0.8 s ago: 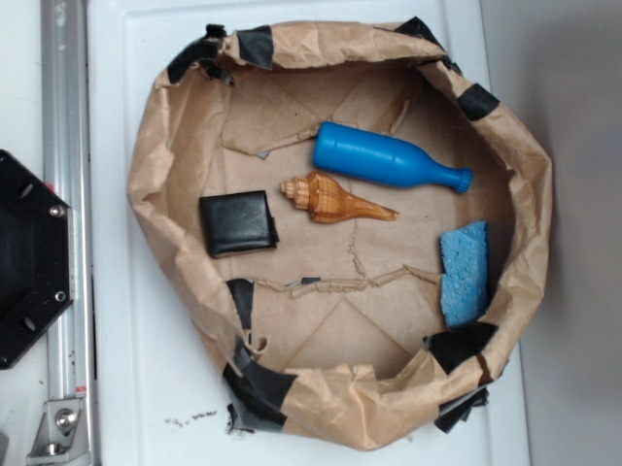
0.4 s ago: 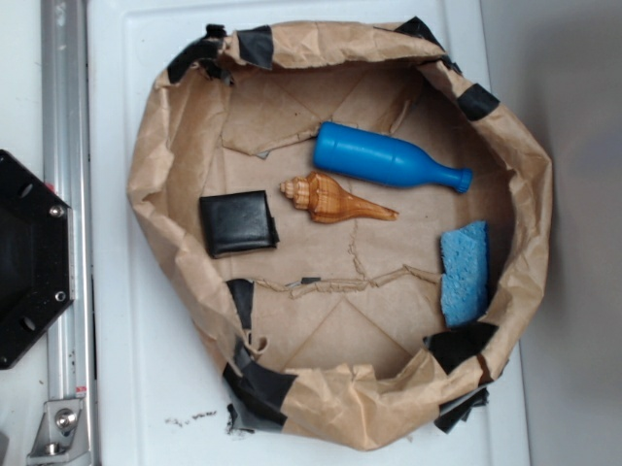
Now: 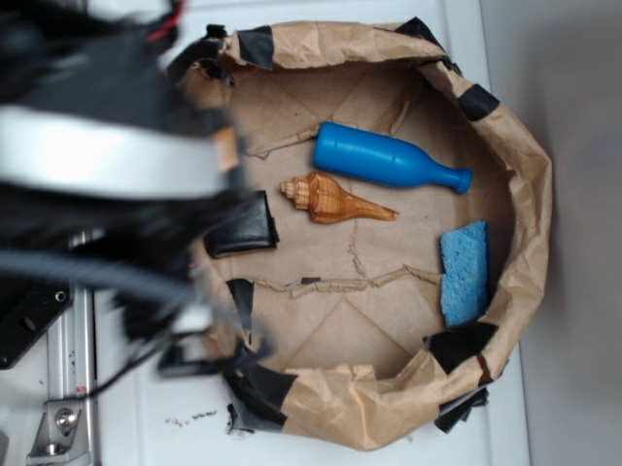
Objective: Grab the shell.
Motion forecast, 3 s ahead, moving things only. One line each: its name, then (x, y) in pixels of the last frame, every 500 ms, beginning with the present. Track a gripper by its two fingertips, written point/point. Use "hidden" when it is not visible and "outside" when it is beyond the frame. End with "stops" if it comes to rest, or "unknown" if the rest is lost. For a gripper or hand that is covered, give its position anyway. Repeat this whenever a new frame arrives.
orange-brown spiral shell: (332, 200) (332, 200) (332, 201) (330, 204) (341, 215) (372, 238) (391, 251)
blue plastic bottle: (385, 159) (385, 159) (388, 162) (396, 167) (402, 172) hidden hidden
black robot gripper: (146, 291)/(157, 160) (254, 257)/(269, 155) (320, 235)/(336, 157) (322, 231)/(335, 173) (335, 239)/(346, 188) (364, 267)/(376, 207) (381, 284)/(395, 217)

